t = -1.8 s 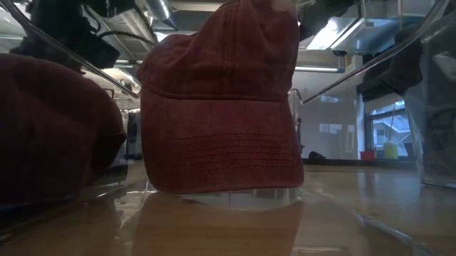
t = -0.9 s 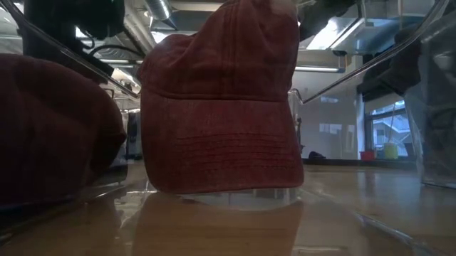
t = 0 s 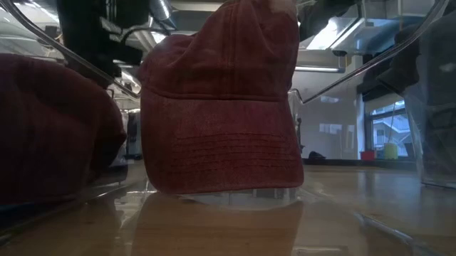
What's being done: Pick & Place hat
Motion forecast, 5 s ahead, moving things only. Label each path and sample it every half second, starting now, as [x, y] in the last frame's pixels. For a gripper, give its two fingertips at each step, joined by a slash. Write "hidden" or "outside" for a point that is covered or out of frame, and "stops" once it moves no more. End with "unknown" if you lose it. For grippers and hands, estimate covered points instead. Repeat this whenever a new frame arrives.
robot's left gripper: [98, 117]/[99, 117] [90, 108]/[89, 108] [49, 110]/[41, 110] [30, 116]/[20, 119] [28, 160]/[13, 165] [28, 169]/[20, 171] [72, 113]/[71, 113] [153, 39]/[153, 40] [194, 27]/[194, 27] [208, 23]/[209, 24] [208, 23]/[209, 24]
robot's right gripper: [305, 22]/[294, 36] [304, 21]/[293, 35] [304, 21]/[293, 35] [300, 18]/[289, 32] [287, 10]/[278, 24] [287, 10]/[279, 24] [282, 5]/[274, 20] outside/[239, 0] outside [216, 13]/[220, 18] [216, 14]/[217, 14]

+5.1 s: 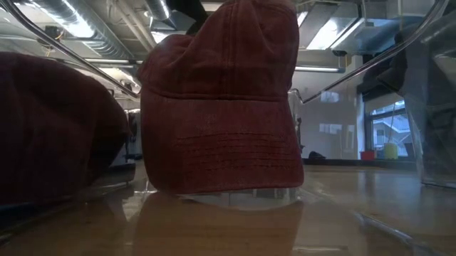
robot's left gripper: [208, 23]/[209, 24] [205, 1]/outside [190, 2]/outside [189, 28]/[191, 25] [188, 33]/[191, 30] [186, 37]/[189, 33] [186, 38]/[189, 34] [186, 38]/[189, 34] [182, 47]/[185, 44] [181, 49]/[184, 46] [179, 53]/[181, 50]
robot's right gripper: [218, 15]/[218, 15] outside outside outside outside outside outside outside outside outside outside

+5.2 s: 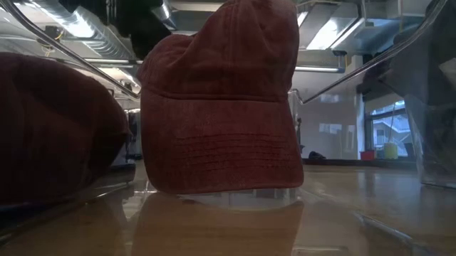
maroon baseball cap: [54, 127] [54, 127] [54, 127] [54, 127] [54, 127] [54, 127] [54, 127] [54, 127] [53, 126] [53, 123] [52, 78]
robot's left gripper: [175, 48]/[173, 39] [133, 44]/[121, 31] [102, 44]/[81, 35] [39, 89]/outside [49, 95]/[9, 93] [54, 92]/[15, 90] [84, 85]/[15, 81] [56, 113]/outside [66, 152]/outside [31, 153]/[16, 157] outside

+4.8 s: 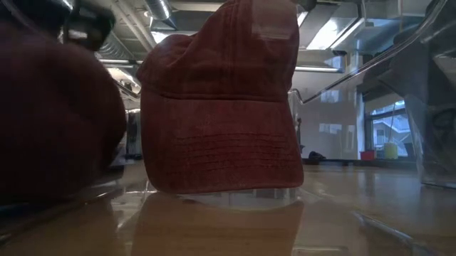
maroon baseball cap: [54, 115] [50, 21] hidden hidden hidden [227, 89] [225, 99] [224, 104] [222, 110] stops
robot's left gripper: [29, 91]/[15, 91] outside outside outside outside outside outside outside outside [123, 7]/outside outside
robot's right gripper: outside outside outside outside outside/[269, 3] outside/[272, 7] outside/[272, 7] outside/[276, 11] outside outside/[345, 6] outside/[360, 20]

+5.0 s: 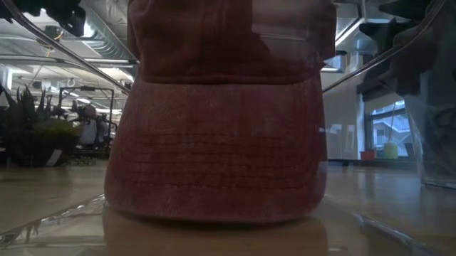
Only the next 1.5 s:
robot's left gripper: outside [93, 17]/[72, 1] [103, 46]/[88, 33] [116, 56]/[108, 48]
robot's right gripper: outside/[360, 20] [386, 18]/[365, 37] [380, 40]/[363, 57] [377, 42]/[362, 56]

